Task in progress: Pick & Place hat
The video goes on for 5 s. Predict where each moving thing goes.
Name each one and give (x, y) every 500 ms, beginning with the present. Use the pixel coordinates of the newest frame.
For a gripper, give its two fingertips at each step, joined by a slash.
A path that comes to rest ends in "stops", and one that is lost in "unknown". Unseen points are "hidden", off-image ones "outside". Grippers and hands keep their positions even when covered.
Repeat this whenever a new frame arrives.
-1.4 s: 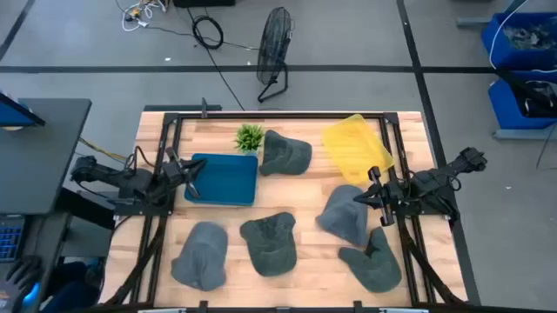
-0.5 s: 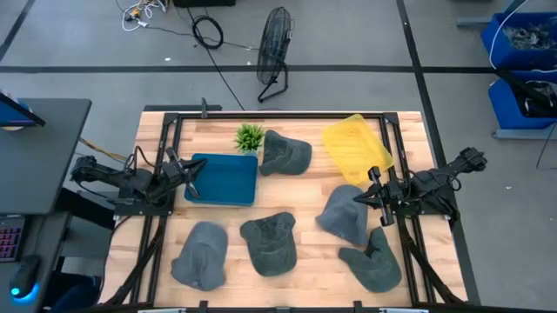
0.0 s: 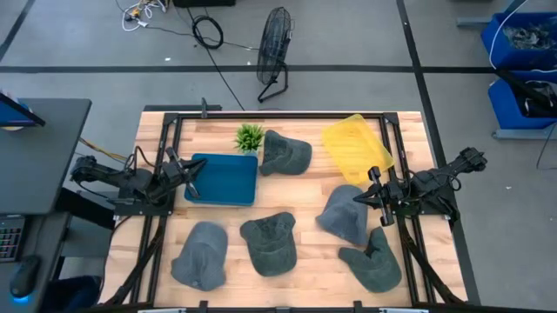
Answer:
robot's right gripper: (354, 200)/(353, 199) (354, 200)/(353, 199) (354, 200)/(353, 199) (354, 200)/(353, 199) (354, 200)/(353, 199) (354, 200)/(353, 199) (357, 197)/(357, 197) (354, 189)/(354, 188) (359, 182)/(359, 180) (368, 183)/(369, 175) (357, 164)/(358, 159)

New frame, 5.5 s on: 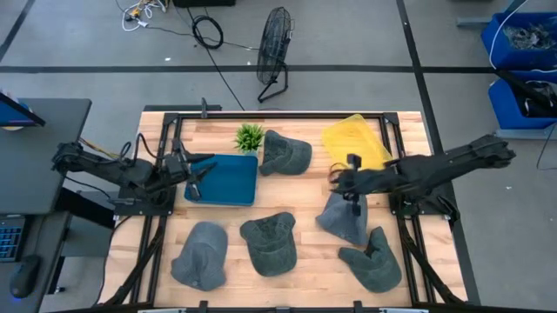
gray baseball cap: (345, 214) (345, 214) (345, 213) (338, 210) (321, 163) (347, 162) (348, 156) (348, 150) (359, 136) (360, 132) (356, 139)
robot's right gripper: (330, 191)/(330, 184) (338, 211)/(339, 203) (339, 209)/(340, 203) (333, 201)/(333, 201) (323, 159)/(323, 159) (347, 148)/(347, 148) (349, 154)/(349, 154) (346, 145)/(346, 145) (355, 124)/(355, 124) (350, 135)/(350, 135) (350, 136)/(347, 133)

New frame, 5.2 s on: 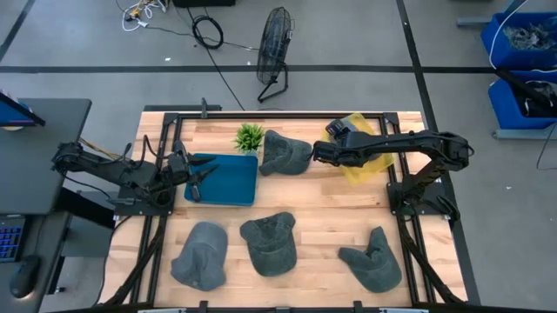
robot's left gripper: (216, 158)/(218, 164) (216, 158)/(218, 164) (216, 158)/(218, 164) (216, 158)/(218, 164) (216, 158)/(218, 164) (216, 158)/(218, 164) (216, 158)/(218, 164) (215, 157)/(218, 164) (215, 156)/(217, 161) (214, 154)/(216, 160) (225, 184)/(224, 191)
robot's right gripper: (350, 137)/(346, 132) (341, 139)/(340, 132) (312, 155)/(314, 147) (309, 160)/(310, 151) (304, 158)/(306, 149) (305, 158)/(306, 149) (300, 156)/(302, 147) (296, 163)/(297, 155) (286, 189)/(287, 181) (284, 200)/(285, 192) (280, 190)/(282, 182)

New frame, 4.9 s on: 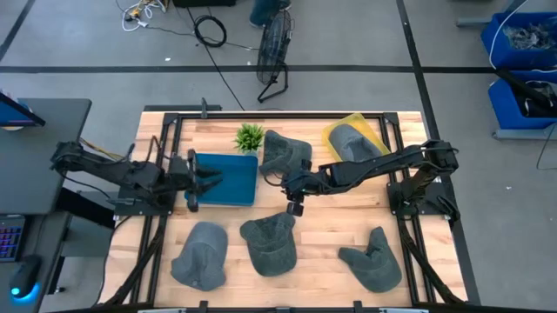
gray baseball cap: (202, 256) (202, 256) (202, 256) (202, 256) (202, 256) (202, 256) (202, 256) (206, 257) (222, 248) (248, 227) (258, 211)
robot's left gripper: (223, 175)/(223, 182) (231, 193)/(231, 200) (236, 198)/(236, 205) (236, 196)/(236, 203) (215, 218)/(216, 224) (201, 238)/(202, 243) (196, 247)/(198, 253) (197, 246)/(197, 248) (222, 246)/(222, 246) (245, 214)/(245, 214) (258, 197)/(258, 197)
robot's right gripper: (282, 191)/(284, 183) (278, 190)/(280, 182) (279, 206)/(279, 198) (283, 224)/(281, 216) (281, 220)/(280, 212) (281, 219)/(279, 211) (278, 213)/(275, 205) (277, 210)/(275, 202) (269, 213)/(266, 204) (263, 216)/(260, 207) (257, 206)/(256, 197)

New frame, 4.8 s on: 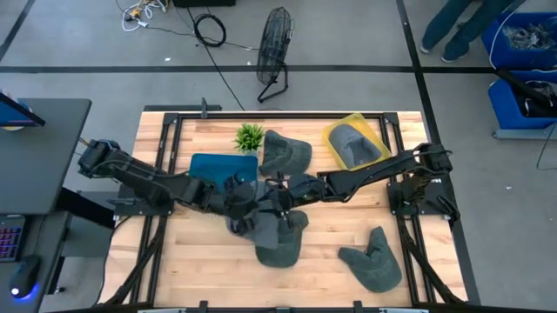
gray baseball cap: (257, 215) (260, 206) (261, 202) (262, 200) (301, 170) (344, 147) (360, 145) stops
dark green baseball cap: (278, 237) (278, 237) (280, 234) (282, 231) (285, 224) stops
robot's left gripper: (259, 204)/(259, 204) (259, 195)/(259, 195) (261, 198)/(261, 198) (259, 197)/(259, 199) (258, 195)/(259, 201) (253, 195)/(254, 200) (253, 194)/(254, 199) (253, 194)/(254, 199) (253, 194)/(254, 199) (249, 190)/(250, 195) (219, 166)/(221, 171)
robot's right gripper: (260, 211)/(258, 202) (260, 201)/(260, 192) (267, 192)/(268, 185) (268, 193)/(268, 192) (315, 150)/(315, 150) (357, 139)/(357, 138) (365, 139)/(365, 138) (368, 138)/(368, 138) (360, 146)/(362, 140) (340, 150)/(342, 145) (301, 174)/(300, 168)

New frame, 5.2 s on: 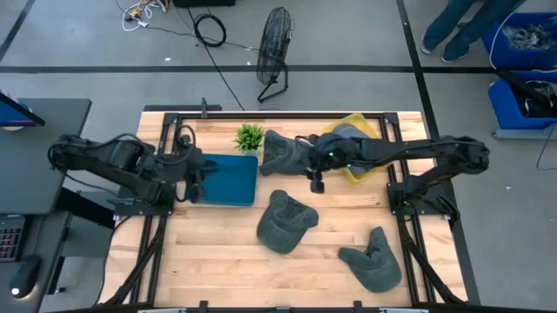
dark green baseball cap: (285, 155) (285, 155) (285, 155) (285, 154) (290, 152) (257, 156) (243, 163) (235, 171) (230, 177) (233, 168) (244, 179)
teal plastic tray: (221, 179) (221, 179) (221, 179) (221, 179) (221, 179) (221, 179) (224, 178) (228, 176) (231, 177) (234, 169) (241, 178)
robot's left gripper: (217, 164)/(218, 169) (217, 163)/(219, 168) (217, 163)/(219, 168) (217, 163)/(219, 169) (216, 158)/(218, 163) (212, 143)/(215, 148) (212, 141)/(215, 145) (208, 142)/(211, 147) stops
robot's right gripper: (295, 172)/(295, 163) (284, 162)/(284, 151) (285, 164)/(283, 154) (286, 168)/(286, 161) (293, 164)/(293, 161) (256, 158)/(256, 156) (228, 175)/(228, 173) (234, 181)/(234, 180) (239, 194)/(238, 191) (239, 184)/(237, 177) (250, 195)/(249, 194)

